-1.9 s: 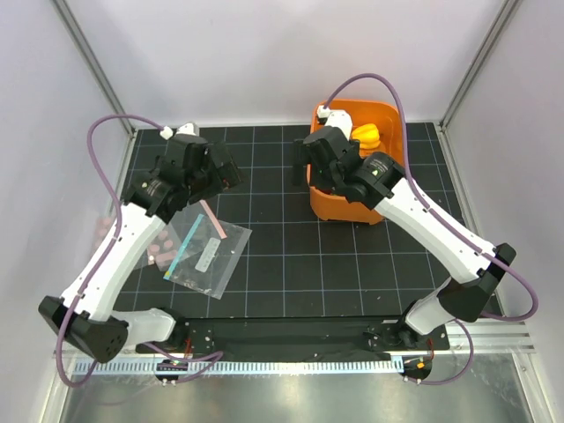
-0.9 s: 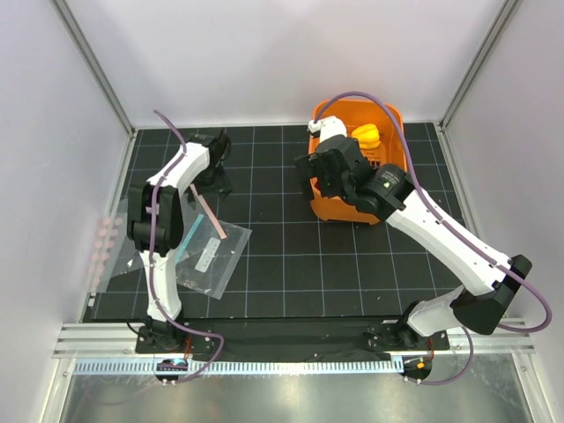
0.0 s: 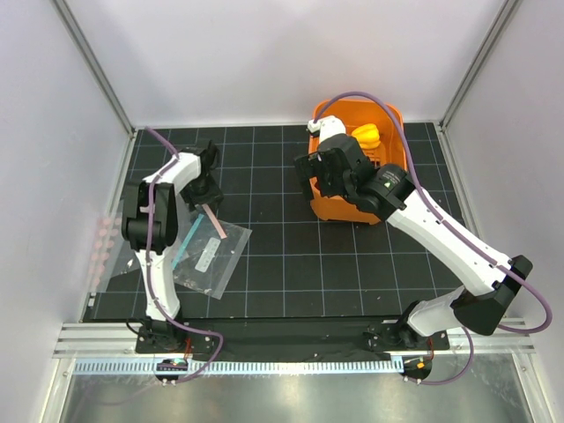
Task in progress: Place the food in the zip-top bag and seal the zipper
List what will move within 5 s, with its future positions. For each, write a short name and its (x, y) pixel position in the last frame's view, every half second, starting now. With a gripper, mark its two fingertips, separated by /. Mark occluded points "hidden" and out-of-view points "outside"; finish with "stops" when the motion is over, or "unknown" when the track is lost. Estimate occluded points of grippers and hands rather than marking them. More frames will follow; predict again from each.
pink-dotted zip-top bag: (176, 227) (173, 227) (186, 208) (231, 187) (264, 178) (267, 178) (267, 178) (268, 180) (269, 180) (270, 179) (271, 175)
clear bag with blue zipper: (208, 256) (208, 256) (206, 257) (223, 257) (246, 259) stops
robot's left gripper: (197, 217)/(214, 210) (206, 215)/(206, 215) (210, 199)/(210, 199) (250, 166)/(250, 166) (271, 161)/(271, 161) (271, 163)/(271, 163) (272, 162)/(272, 162) stops
robot's right gripper: (306, 184)/(340, 171) (302, 183)/(336, 172) (285, 188)/(315, 178) (267, 151)/(280, 152) (266, 156)/(281, 159) (280, 149)/(290, 152) (276, 149)/(285, 151) (274, 151)/(281, 152) (274, 152)/(279, 153) (266, 151)/(277, 154) (272, 151)/(273, 151)

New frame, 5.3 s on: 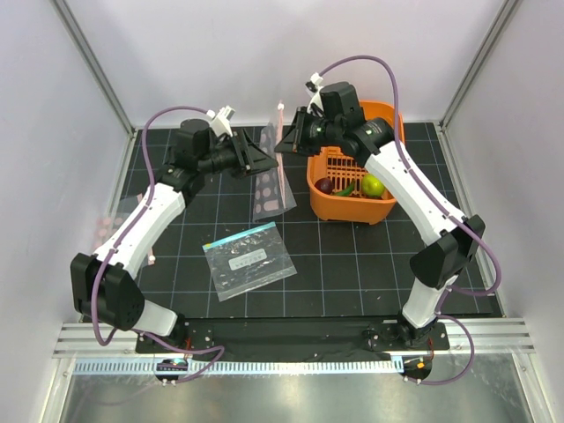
robot's left gripper: (269, 167)/(277, 163) (275, 165)/(283, 162) (265, 165)/(277, 164) (270, 165)/(282, 165) (273, 171)/(281, 171) (282, 171)/(282, 171) (280, 169)/(280, 169) (283, 170)/(283, 170) (274, 164)/(275, 164) (265, 153)/(277, 153) (272, 161)/(272, 161)
robot's right gripper: (277, 150)/(278, 150) (278, 151)/(279, 151) (281, 150)/(282, 150) (282, 150)/(284, 151) (283, 151)/(284, 152) (275, 149)/(291, 154) (282, 160)/(296, 163) (284, 159)/(295, 162) (284, 156)/(284, 156) stops

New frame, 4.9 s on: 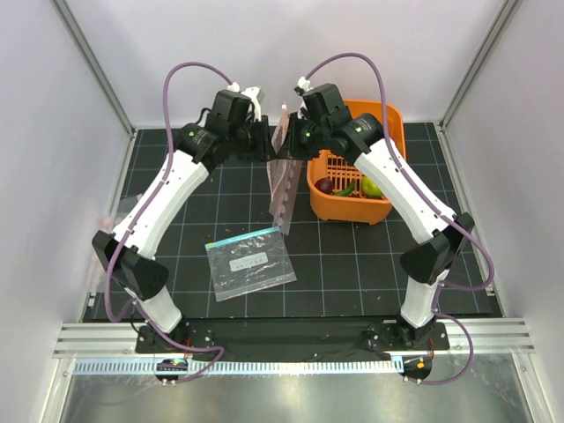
pink-dotted zip-top bag: (284, 174) (276, 170) (265, 167) (255, 166) (246, 173) (258, 177) (262, 177) (262, 173) (262, 172) (266, 173) (273, 176)
yellow bell pepper: hidden hidden hidden hidden (366, 137) (366, 137) (366, 137) (366, 137) (356, 136) (329, 120) (300, 122)
robot's left gripper: (269, 156)/(275, 156) (253, 151)/(253, 151) (234, 151)/(234, 151) (236, 155)/(236, 155) (241, 159)/(241, 159) (257, 166)/(257, 166) (257, 167)/(257, 167) (258, 161)/(258, 161) (257, 157)/(257, 157) (264, 162)/(264, 162) (270, 164)/(270, 164)
robot's right gripper: (279, 157)/(279, 157) (303, 149)/(303, 149) (299, 156)/(313, 159) (279, 154)/(302, 158) (325, 118)/(348, 131) (354, 117)/(372, 140) (369, 122)/(379, 147) (372, 126)/(378, 145) (359, 124)/(372, 143) (328, 99)/(346, 116) (299, 107)/(318, 122)

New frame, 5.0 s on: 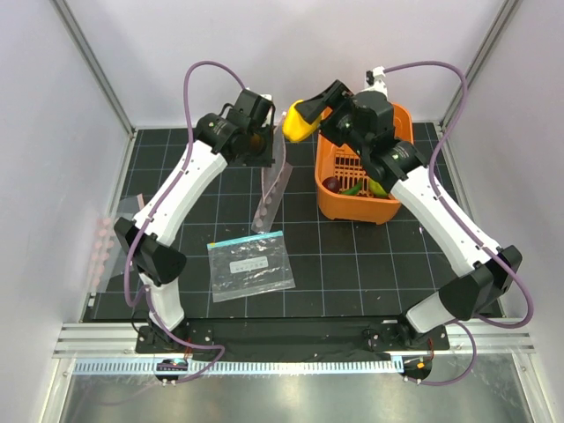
pink-dotted zip-top bag: (273, 176) (273, 176) (273, 176) (273, 178) (273, 178) (263, 166) (273, 165) (279, 167) stops
yellow bell pepper: (300, 122) (295, 133) (292, 152) (294, 162) (296, 165) (285, 173) (289, 167) (290, 167) (290, 167) (289, 167) (282, 174)
robot's left gripper: (270, 164)/(270, 164) (274, 157)/(274, 157) (277, 158)/(277, 158) (279, 157)/(279, 157) (281, 150)/(281, 150) (292, 139)/(292, 139) (294, 142)/(294, 142) (292, 141)/(292, 141) (292, 142)/(292, 142) (292, 140)/(292, 140) (285, 141)/(285, 141)
robot's right gripper: (300, 106)/(319, 121) (287, 121)/(308, 133) (287, 137)/(311, 147) (287, 149)/(312, 157) (288, 150)/(314, 157) (275, 161)/(300, 164) (282, 154)/(307, 160) (284, 147)/(315, 158) (311, 150)/(331, 159) (309, 167)/(322, 173) (313, 167)/(313, 167)

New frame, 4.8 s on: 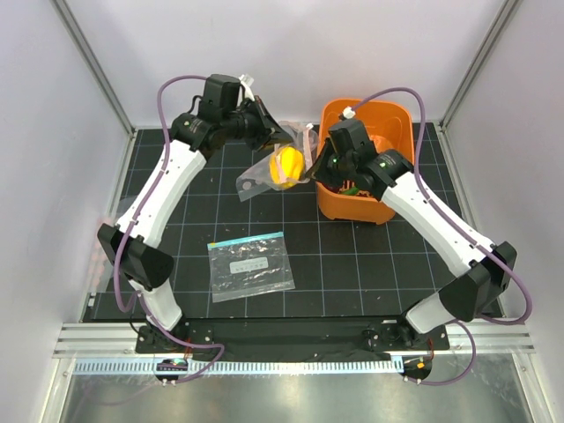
pink-dotted zip-top bag: (281, 163) (275, 167) (254, 170) (282, 177) (271, 173) (229, 161) (234, 177) (239, 177) stops
yellow bell pepper: (286, 167) (274, 187) (243, 195) (280, 205) (267, 200) (216, 186) (226, 204) stops
robot's left gripper: (291, 139)/(291, 139) (256, 136)/(256, 136) (226, 143)/(226, 143) (254, 161)/(254, 161) (247, 149)/(247, 149) (219, 138)/(219, 138) (227, 166)/(227, 166) (239, 163)/(239, 163) (245, 168)/(245, 168) stops
robot's right gripper: (309, 175)/(309, 175) (321, 150)/(321, 150) (294, 158)/(306, 162) (329, 157)/(351, 167) (319, 156)/(342, 167) (309, 138)/(331, 149) (342, 154)/(367, 168) (368, 163)/(396, 177) (389, 171)/(418, 184) (400, 171)/(430, 181) (376, 156)/(406, 165)

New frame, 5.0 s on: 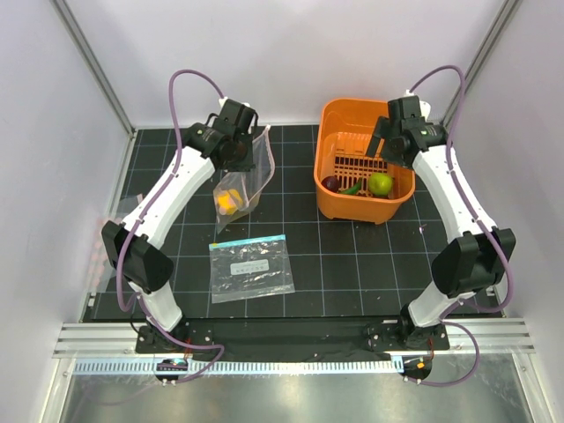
pink-dotted zip-top bag: (243, 178) (243, 178) (244, 178) (257, 179) stops
yellow bell pepper: (229, 202) (229, 202) (229, 202) (254, 208) stops
green apple: (380, 184) (380, 184) (380, 185) (378, 178) (379, 182) (380, 174) (380, 172) (379, 171) (371, 162) (317, 131) (289, 137)
robot's right gripper: (376, 156)/(406, 165) (366, 174)/(396, 180) (368, 184)/(394, 188) (369, 178)/(378, 180) (363, 165)/(392, 171) (367, 180)/(387, 184) (364, 172)/(392, 178) (366, 167)/(394, 172) (362, 163)/(383, 169) (304, 127)/(325, 133) (273, 134)/(290, 142)

